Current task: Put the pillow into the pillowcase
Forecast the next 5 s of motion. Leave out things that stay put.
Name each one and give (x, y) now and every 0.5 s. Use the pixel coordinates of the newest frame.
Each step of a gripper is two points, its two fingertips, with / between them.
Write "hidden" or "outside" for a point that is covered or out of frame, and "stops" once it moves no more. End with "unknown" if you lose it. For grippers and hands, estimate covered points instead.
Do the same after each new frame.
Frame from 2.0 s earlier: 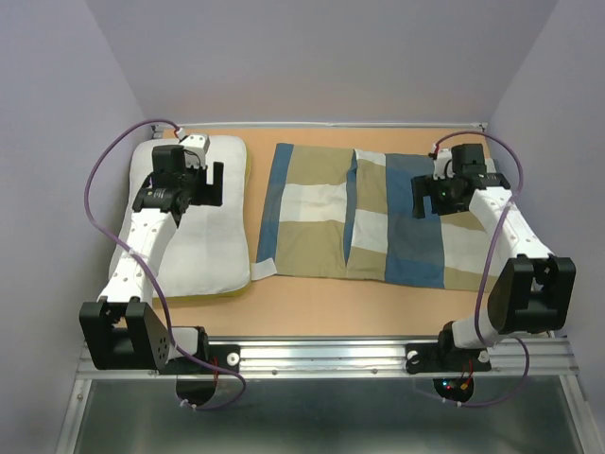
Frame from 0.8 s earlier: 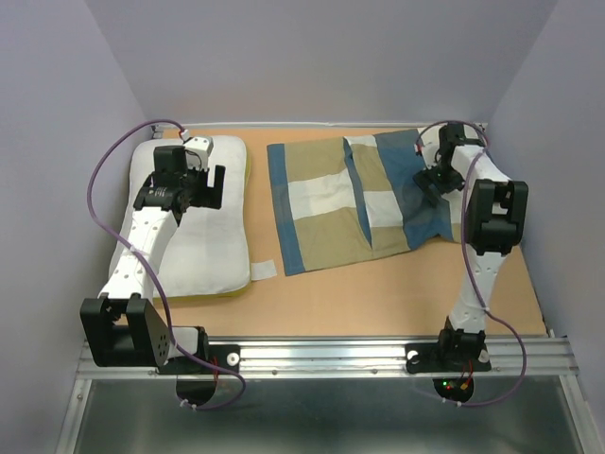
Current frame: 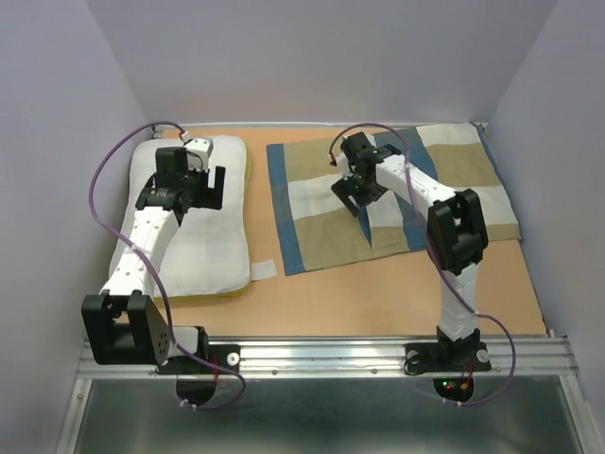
white pillow with yellow edge: (186, 219) (186, 219) (186, 219) (186, 219) (186, 219) (186, 219) (186, 219) (186, 217) (187, 213) (201, 205) (240, 217)
robot's left gripper: (188, 192)/(219, 197) (188, 193)/(219, 199) (188, 195)/(219, 201) (190, 195)/(221, 201) (192, 195)/(223, 202) (192, 195)/(223, 202) (168, 175)/(199, 178) (180, 188)/(207, 190) (195, 177)/(195, 177) (220, 158)/(220, 158) (268, 215)/(268, 215)
robot's right gripper: (358, 214)/(376, 199) (371, 216)/(388, 202) (389, 202)/(392, 200) (408, 208)/(410, 207) (382, 198)/(403, 191) (375, 195)/(393, 190) (381, 190)/(381, 190) (377, 189)/(377, 189) (376, 186)/(376, 186) (371, 191)/(371, 191) (373, 216)/(373, 216)

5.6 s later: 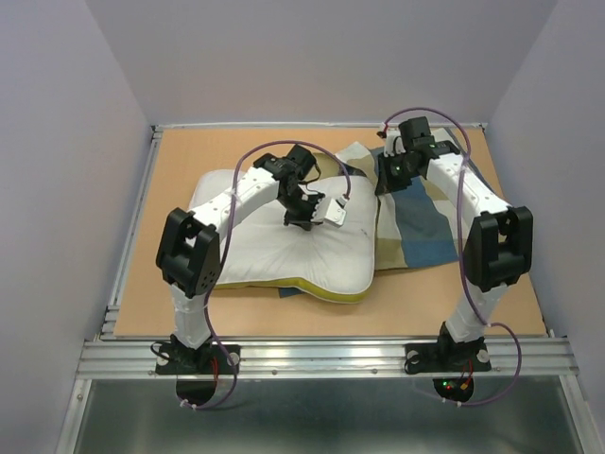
white pillow with yellow edge: (286, 233) (294, 224) (298, 196) (298, 186) (307, 196) (306, 191) (305, 187) (300, 179) stops
blue, tan and white checked pillowcase: (389, 211) (389, 211) (390, 203) (390, 195) (391, 195) (390, 190) (388, 185) (387, 180) stops
robot's left gripper: (311, 229)/(311, 229) (320, 217)/(320, 217) (332, 193)/(332, 193) (323, 174)/(323, 174) (317, 174)/(327, 197) (357, 216)/(350, 247) (367, 224)/(364, 238) (361, 198)/(361, 198) (360, 202)/(360, 202) (358, 199)/(358, 199) (359, 192)/(359, 192)
robot's right gripper: (375, 193)/(375, 193) (377, 201)/(377, 201) (378, 205)/(378, 205) (378, 201)/(378, 201) (374, 200)/(374, 200) (375, 201)/(379, 200) (405, 197)/(421, 198) (403, 227)/(417, 228) (390, 214)/(405, 217) (381, 211)/(391, 213) (383, 214)/(383, 214)

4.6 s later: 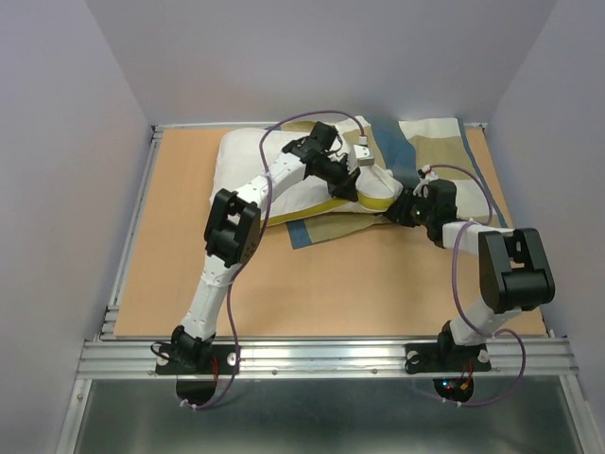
white pillow with yellow edge: (297, 176) (301, 175) (311, 177) (311, 177) (302, 186) (276, 215) (278, 213) (281, 211) (282, 209) (284, 207) (304, 192)
blue, tan and white checked pillowcase: (389, 180) (389, 179) (402, 184) (399, 184) (390, 187) (357, 199) (361, 195) (365, 191) (367, 189) (369, 190) (386, 199)
robot's left gripper: (358, 199)/(358, 199) (362, 189)/(362, 189) (379, 190)/(380, 190) (316, 162)/(333, 180) (276, 191)/(284, 200) (253, 210)/(268, 233) (306, 235)/(310, 257) (330, 214)/(330, 214) (332, 217)/(332, 217) (338, 204)/(338, 204) (340, 214)/(340, 214)
robot's right gripper: (384, 211)/(389, 212) (384, 212)/(384, 212) (378, 223)/(378, 223) (377, 206)/(390, 204) (365, 200)/(378, 198) (333, 209)/(355, 202) (372, 231)/(394, 225) (372, 244)/(395, 242) (358, 226)/(378, 230) (352, 227)/(352, 227) (352, 247)/(357, 247)

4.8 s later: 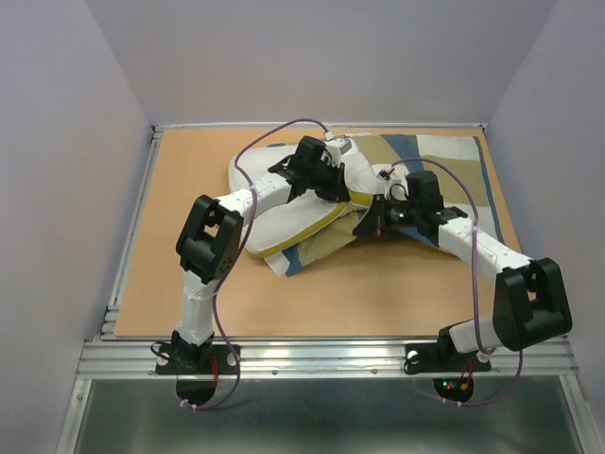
white pillow with yellow edge: (302, 197) (308, 184) (308, 184) (308, 184) (308, 184) (306, 188) (303, 207) (302, 213) (301, 219) (298, 228) (298, 230)
blue, tan and white checked pillowcase: (385, 199) (388, 200) (388, 198) (387, 198) (386, 198) (383, 206) (388, 230) (387, 235) (387, 241) (386, 249) (387, 251)
robot's left gripper: (348, 196)/(348, 196) (339, 217)/(339, 217) (340, 217)/(340, 217) (340, 217)/(340, 217) (341, 217)/(341, 217) (343, 221)/(343, 221) (331, 233)/(343, 235) (311, 140)/(330, 155) (316, 177)/(322, 190) (315, 193)/(315, 194) (317, 194)/(317, 195)
robot's right gripper: (352, 233)/(352, 233) (361, 210)/(373, 208) (370, 209)/(387, 208) (367, 205)/(382, 204) (362, 199)/(363, 199) (343, 201)/(343, 201) (353, 232)/(353, 232) (353, 249)/(354, 248) (353, 218)/(370, 206) (372, 165)/(392, 163) (362, 172)/(371, 171)

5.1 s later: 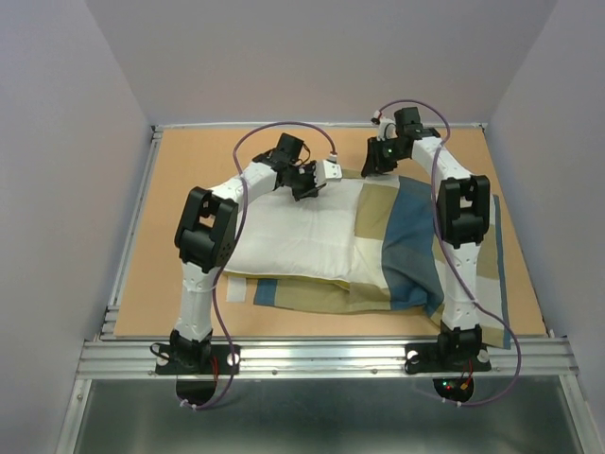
white pillow with yellow edge: (298, 230) (307, 233) (319, 235) (303, 232) (301, 232) (298, 222) (303, 198) (311, 195) (317, 193) (325, 190) (320, 195)
blue, tan and white checked pillowcase: (387, 252) (390, 246) (394, 233) (387, 231) (381, 225) (371, 208) (366, 186) (372, 183) (376, 181) (381, 184) (379, 190)
robot's left gripper: (318, 195)/(318, 196) (330, 198)/(330, 199) (340, 194)/(340, 195) (295, 179)/(309, 203) (323, 259)/(322, 292) (327, 251)/(327, 251) (330, 211)/(330, 211) (344, 203)/(344, 203) (356, 187)/(356, 187) (364, 170)/(364, 170) (362, 189)/(362, 189)
robot's right gripper: (361, 175)/(365, 174) (350, 170)/(350, 170) (317, 157)/(317, 157) (338, 146)/(354, 149) (384, 211)/(398, 208) (373, 185)/(385, 184) (398, 174)/(420, 179) (379, 217)/(395, 227) (355, 204)/(355, 204) (356, 230)/(356, 230) (351, 234)/(352, 234)

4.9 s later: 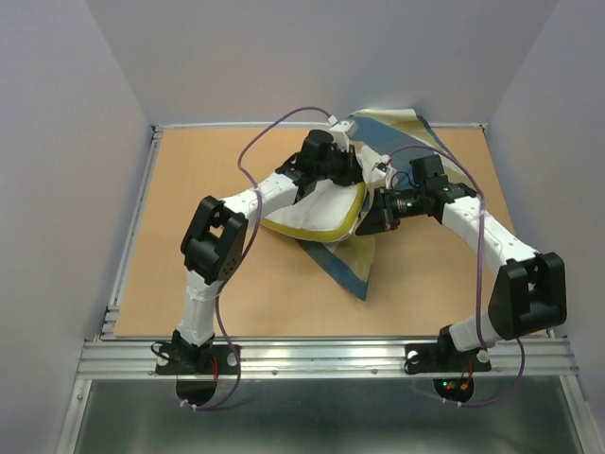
white pillow with yellow edge: (327, 190) (293, 214) (293, 218) (294, 219) (296, 219) (302, 219) (317, 210) (329, 226) (333, 233) (333, 231) (334, 225)
blue, tan and white checked pillowcase: (381, 187) (371, 201) (369, 206) (367, 209) (367, 210) (370, 214) (384, 215) (401, 234) (409, 243) (410, 243) (410, 238)
robot's left gripper: (364, 175)/(364, 175) (323, 235)/(331, 246) (284, 169)/(299, 193) (233, 169)/(252, 181) (257, 187)/(269, 197) (278, 189)/(278, 189) (296, 168)/(296, 168) (322, 192)/(322, 193) (325, 193)/(324, 195) (326, 192)/(326, 193) (351, 188)/(351, 190)
robot's right gripper: (354, 233)/(354, 233) (383, 180)/(389, 180) (337, 207)/(351, 206) (338, 240)/(349, 231) (339, 242)/(349, 232) (342, 241)/(354, 233) (389, 103)/(412, 98) (358, 136)/(375, 128) (350, 175)/(365, 164) (358, 173)/(358, 173) (309, 164)/(309, 164)

